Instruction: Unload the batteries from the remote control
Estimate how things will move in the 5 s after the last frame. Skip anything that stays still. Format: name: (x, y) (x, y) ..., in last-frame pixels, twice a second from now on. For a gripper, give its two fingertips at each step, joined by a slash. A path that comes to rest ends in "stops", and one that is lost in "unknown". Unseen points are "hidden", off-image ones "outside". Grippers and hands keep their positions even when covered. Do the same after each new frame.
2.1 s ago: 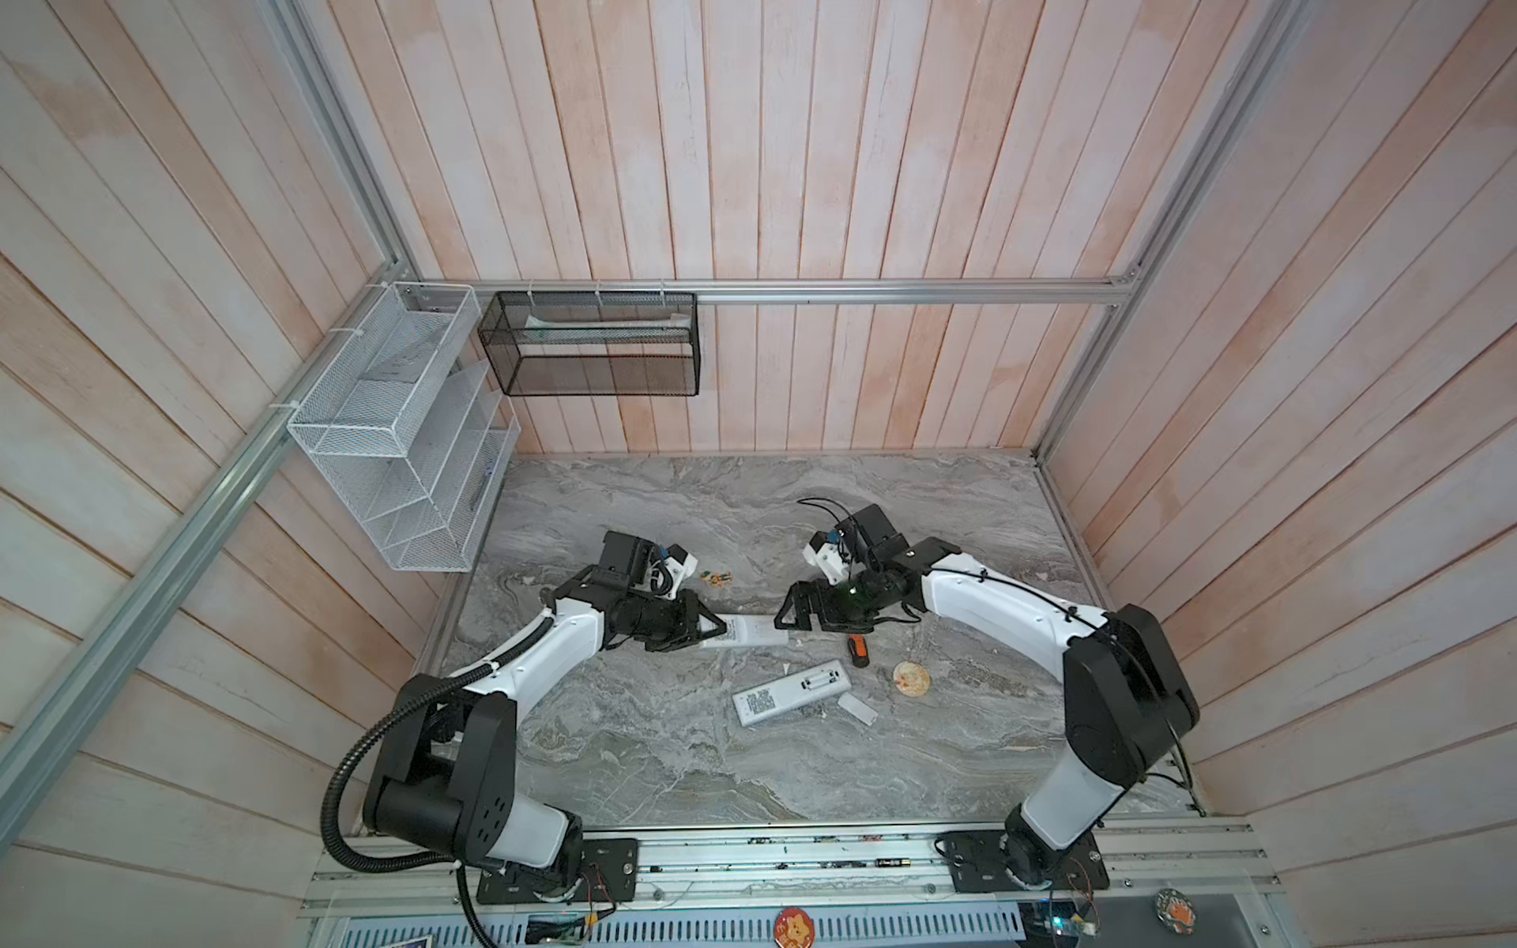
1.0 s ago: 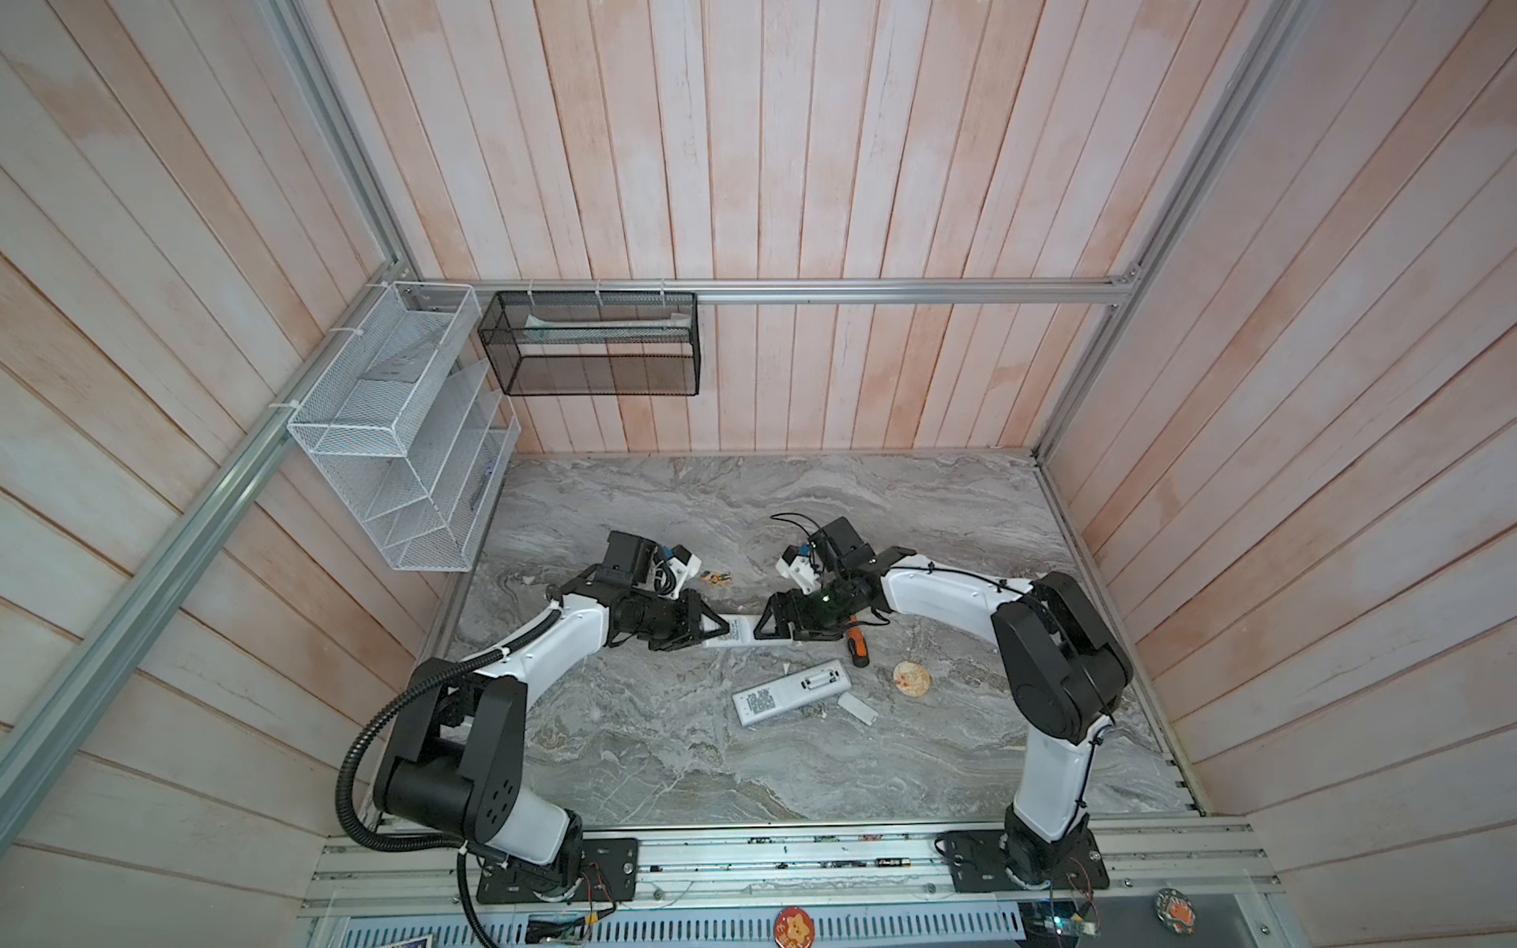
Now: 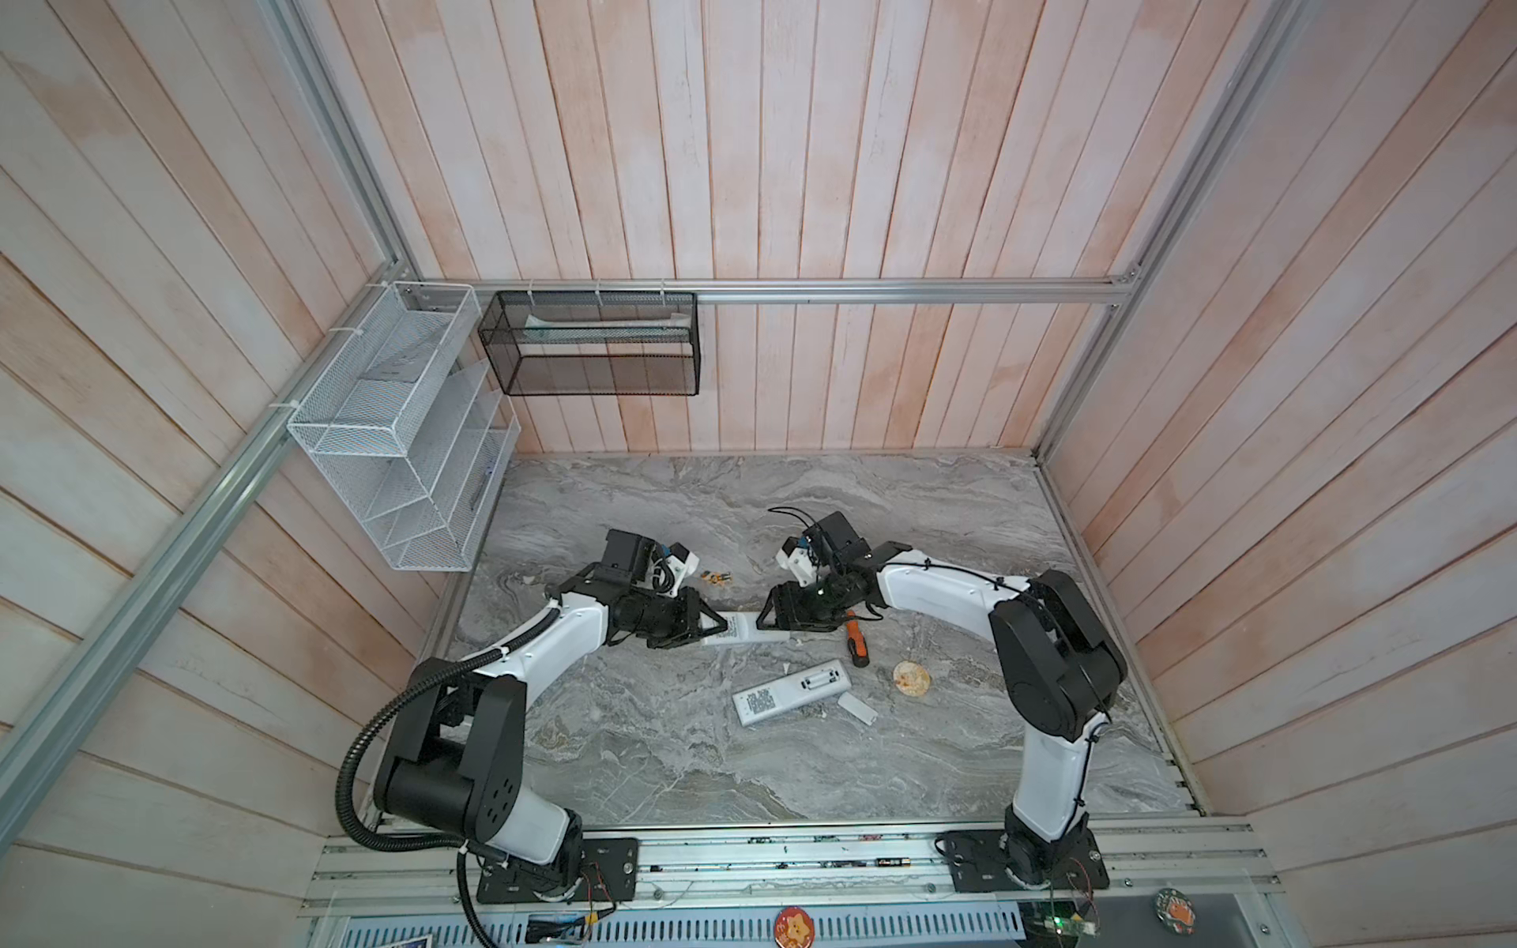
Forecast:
white remote control: (732, 628) (721, 611) (724, 616) (732, 633) (740, 661) stops
orange-handled screwdriver: (853, 628) (853, 628) (853, 628) (853, 628) (853, 628) (853, 628) (845, 623) (825, 610) (796, 607) (767, 621) (763, 618)
white battery cover: (770, 626) (785, 607) (798, 608) (807, 606) (808, 602) (808, 602) (808, 602) (808, 602) (808, 602) hidden hidden
small dark battery: hidden (756, 609) (759, 614) (767, 630) (768, 652) stops
robot's left gripper: (720, 631)/(726, 628) (711, 614)/(718, 613) (701, 611)/(707, 609) (715, 639)/(720, 636) (700, 674)/(719, 661) (676, 677)/(717, 655) (678, 622)/(716, 606) (687, 620)/(721, 605) (724, 603)/(745, 591) (740, 587)/(752, 580) (751, 573)/(751, 573)
robot's right gripper: (759, 626)/(789, 627) (775, 610)/(813, 608) (795, 599)/(842, 592) (806, 590)/(849, 566) (842, 594)/(892, 590) (849, 633)/(888, 630) (847, 648)/(871, 645) (850, 647)/(865, 645) (800, 638)/(812, 628) (774, 652)/(782, 641) (775, 654)/(784, 643)

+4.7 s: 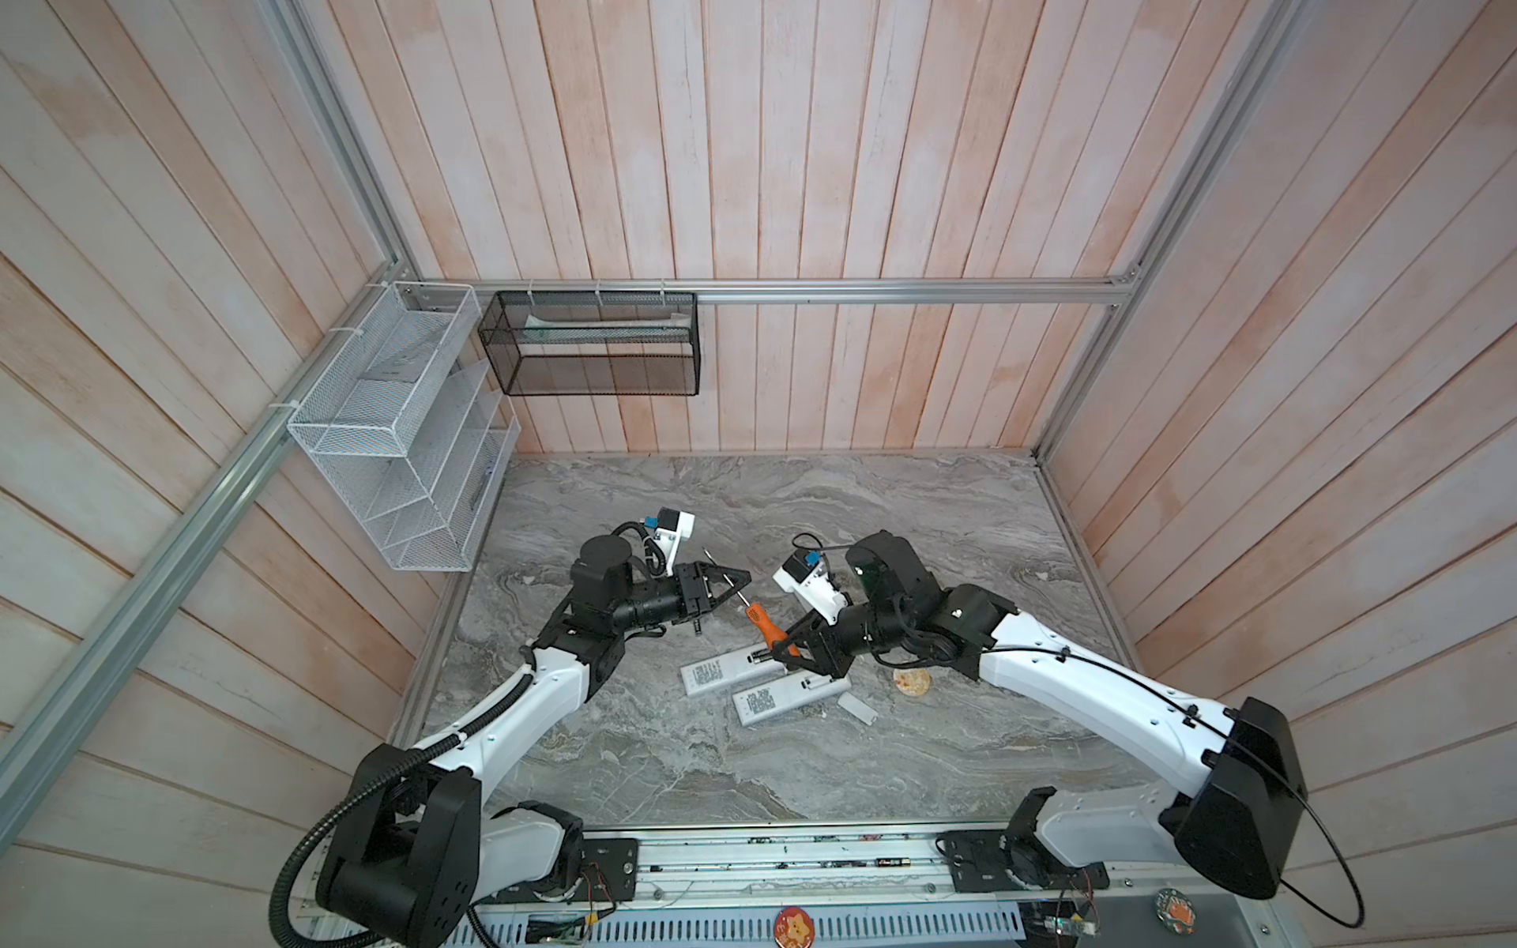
orange-handled screwdriver: (763, 621) (763, 616) (755, 585) (757, 571) (761, 571) (766, 567) (777, 557) (789, 547) (815, 551) (849, 566) (868, 569)
robot's left gripper: (742, 582)/(749, 577) (750, 569)/(751, 568) (739, 543)/(739, 542) (736, 531)/(736, 531) (743, 533)/(743, 533) (741, 531)/(741, 531) (738, 530)/(738, 530) (720, 540)/(723, 540) (687, 570)/(720, 561) (679, 602)/(731, 598) (695, 636)/(745, 665)
robot's right gripper: (774, 653)/(782, 642) (775, 648)/(786, 635) (819, 599)/(829, 610) (799, 592)/(793, 604) (782, 588)/(774, 596) (777, 589)/(773, 595) (777, 580)/(773, 586) (784, 578)/(781, 582) (835, 557)/(844, 557) (866, 582)/(879, 579) (870, 582)/(883, 578)

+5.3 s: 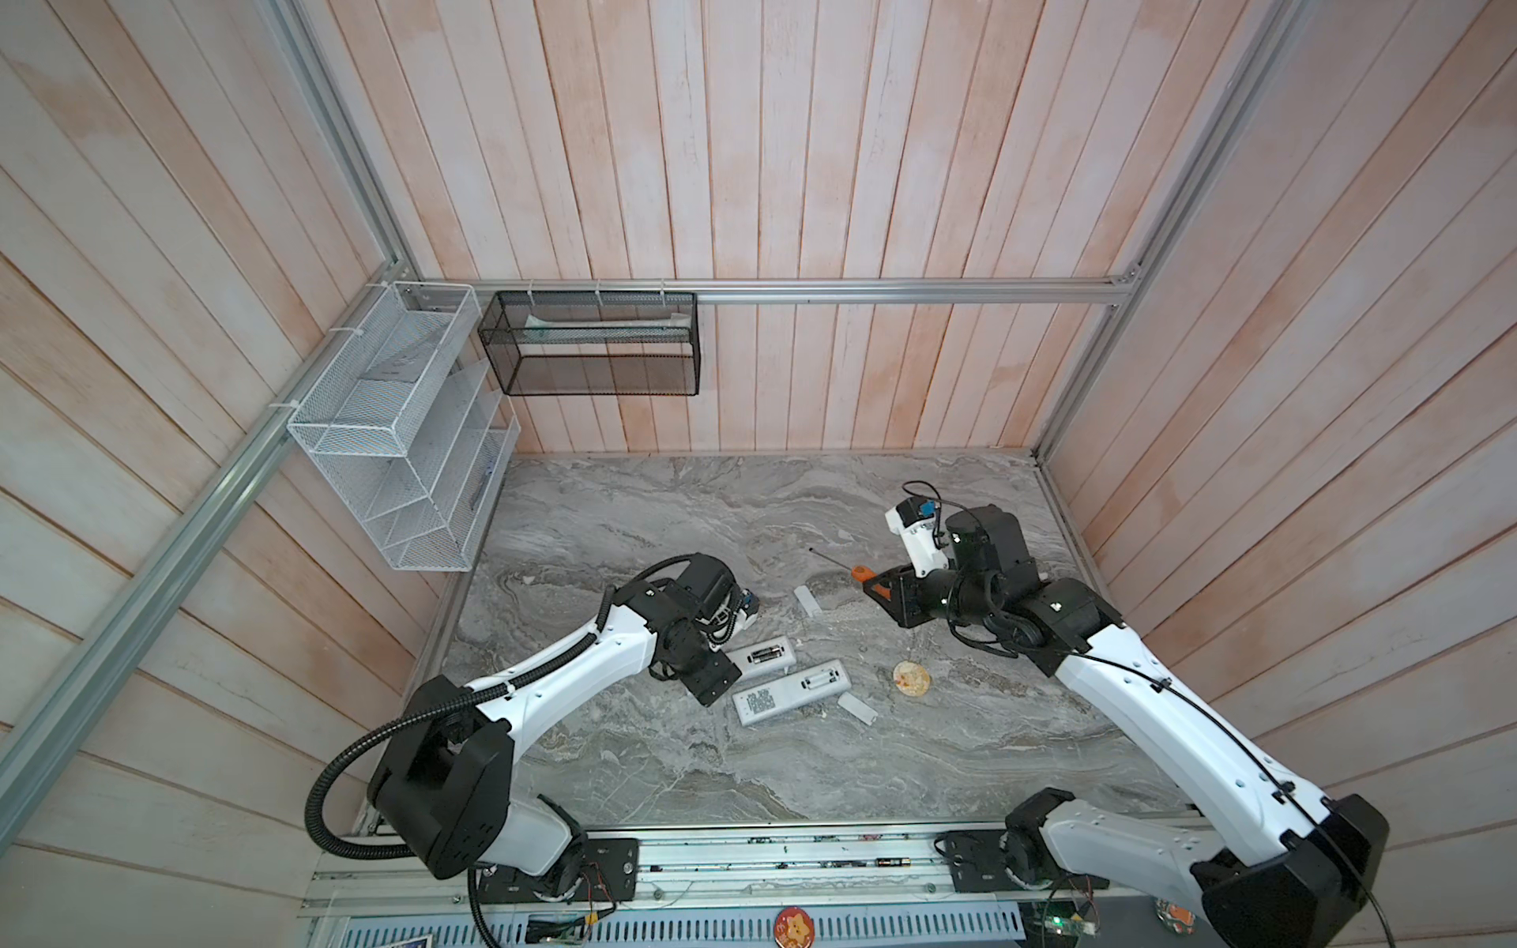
orange-handled screwdriver: (860, 574) (856, 574) (853, 576) (853, 575) (841, 590) (840, 630) (840, 651) (836, 647) (835, 650) (838, 653) (845, 660)
robot's right gripper: (865, 586)/(877, 582) (860, 586)/(872, 582) (857, 587)/(869, 584) (856, 582)/(867, 579) (848, 592)/(859, 589) (848, 662)/(858, 660) (847, 653)/(857, 649) (846, 657)/(856, 650) (845, 664)/(854, 654) (854, 664)/(861, 651) (863, 671)/(868, 657)

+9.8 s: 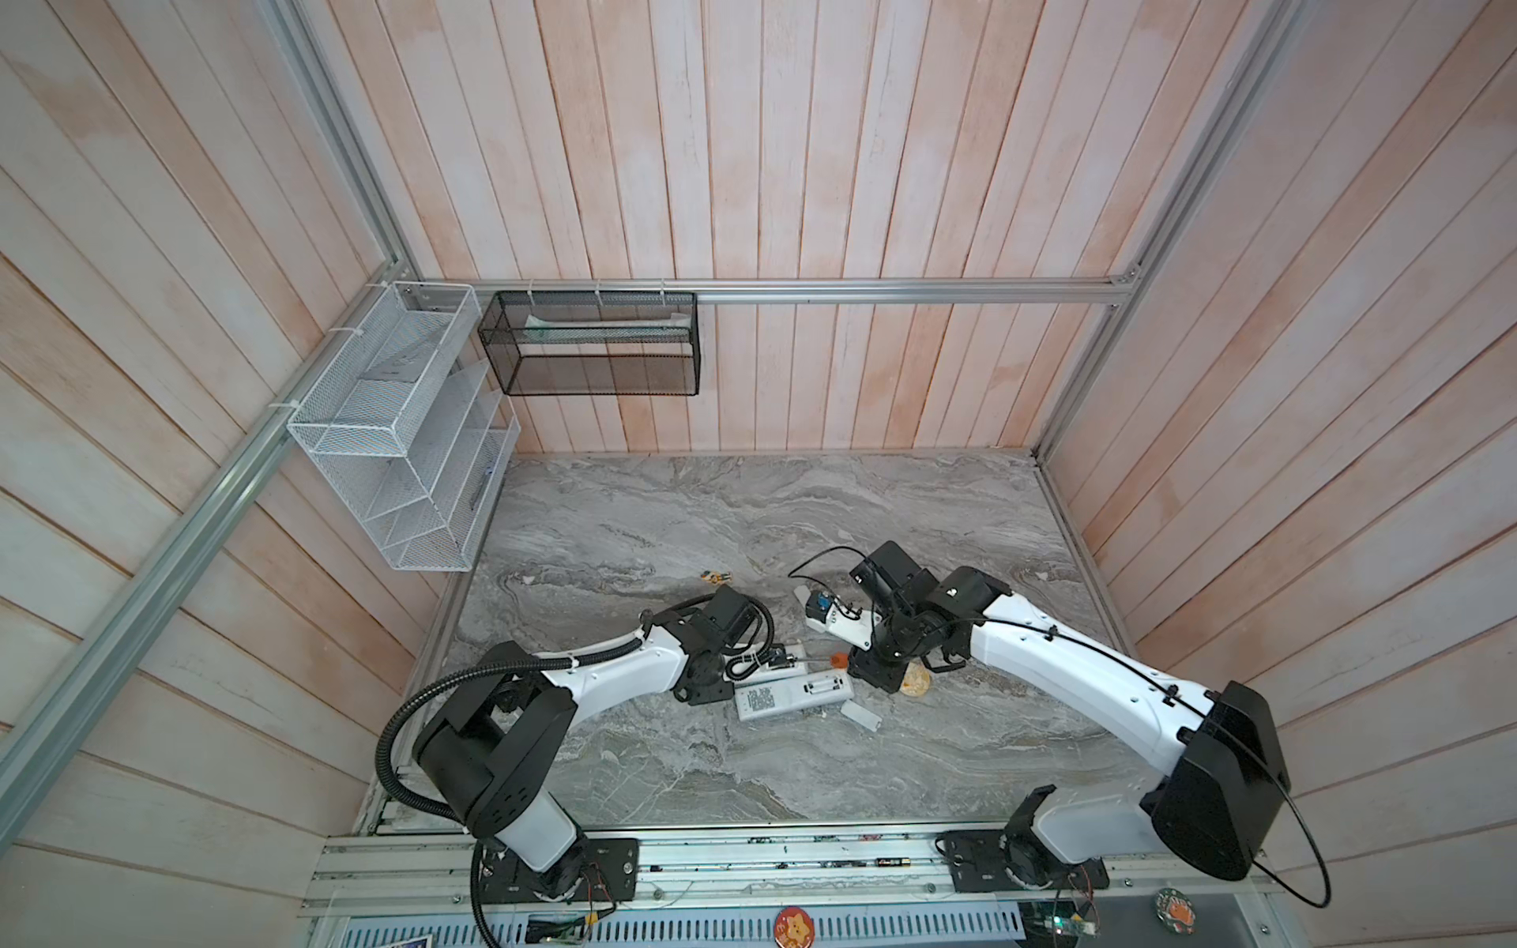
white remote control: (747, 671) (747, 671) (747, 671) (747, 671) (746, 671) (744, 671) (746, 670) (751, 666) (752, 662) (750, 635) (682, 617)
orange-handled screwdriver: (839, 661) (838, 655) (837, 655) (837, 656) (836, 657) (831, 664) (821, 673) (827, 668) (839, 653) (852, 623) (861, 589)
small dark battery: (780, 659) (780, 659) (780, 659) (780, 659) (779, 659) (775, 661) (776, 660) (782, 654) (782, 650) (775, 618) (687, 576)
robot's left gripper: (715, 659)/(718, 687) (715, 658)/(719, 686) (714, 658)/(718, 687) (713, 658)/(717, 686) (713, 658)/(716, 687) (707, 661)/(710, 690) (714, 659)/(717, 687) (715, 655)/(719, 684) (714, 654)/(718, 682) (712, 630)/(726, 655) (670, 659)/(698, 659)
robot's right gripper: (852, 673)/(858, 659) (854, 666)/(861, 652) (852, 670)/(857, 656) (852, 670)/(857, 656) (851, 670)/(857, 656) (845, 675)/(851, 661) (824, 684)/(828, 670) (839, 680)/(845, 667) (847, 671)/(854, 658) (862, 634)/(872, 623) (869, 608)/(879, 598)

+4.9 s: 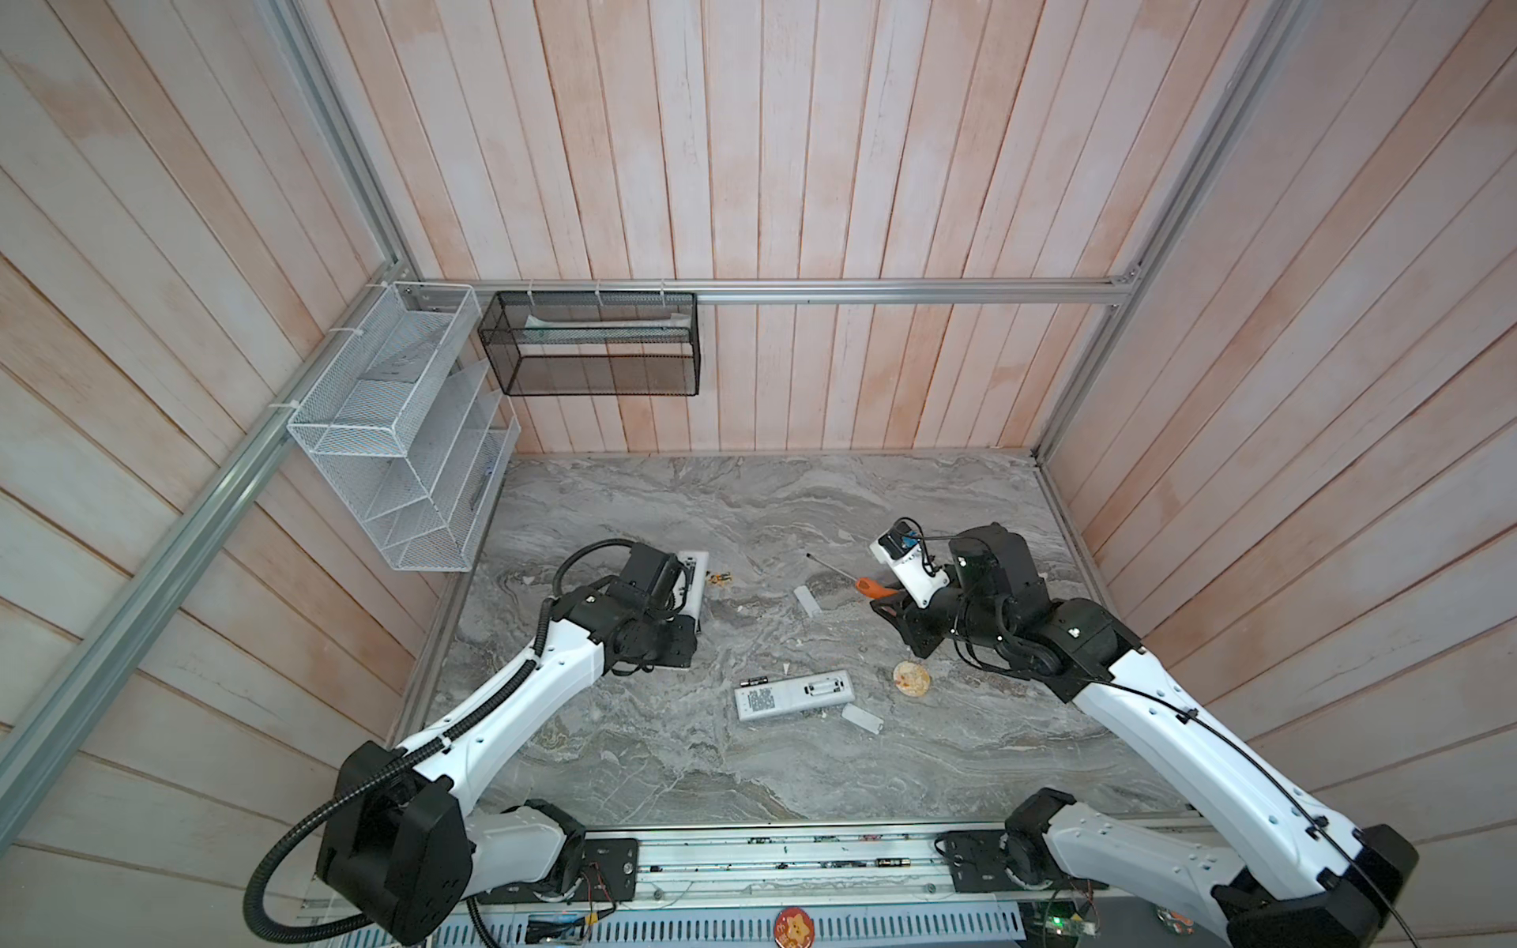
white remote control: (683, 607) (680, 660) (678, 675) (691, 674) (700, 658) stops
orange-handled screwdriver: (863, 585) (856, 603) (852, 602) (851, 602) (853, 602) (853, 586) (853, 566) (850, 536) (836, 503) (820, 472) (811, 478)
small dark battery: (687, 576) hidden hidden hidden (761, 597) hidden hidden hidden hidden (775, 469) (773, 474)
robot's left gripper: (665, 645)/(694, 648) (672, 702)/(699, 694) (658, 713)/(709, 689) (696, 709)/(738, 678) (732, 671)/(772, 642) (668, 598)/(722, 588) (741, 470)/(781, 476) (755, 492)/(790, 496) (687, 479)/(728, 481) (643, 565)/(689, 564) (636, 566)/(683, 566)
robot's right gripper: (873, 604)/(883, 594) (868, 622)/(878, 611) (862, 623)/(872, 612) (862, 622)/(872, 612) (865, 622)/(875, 611) (857, 615)/(867, 605) (862, 580)/(874, 574) (856, 559)/(867, 555) (856, 527)/(867, 526) (815, 475)/(824, 476) (802, 481)/(811, 482)

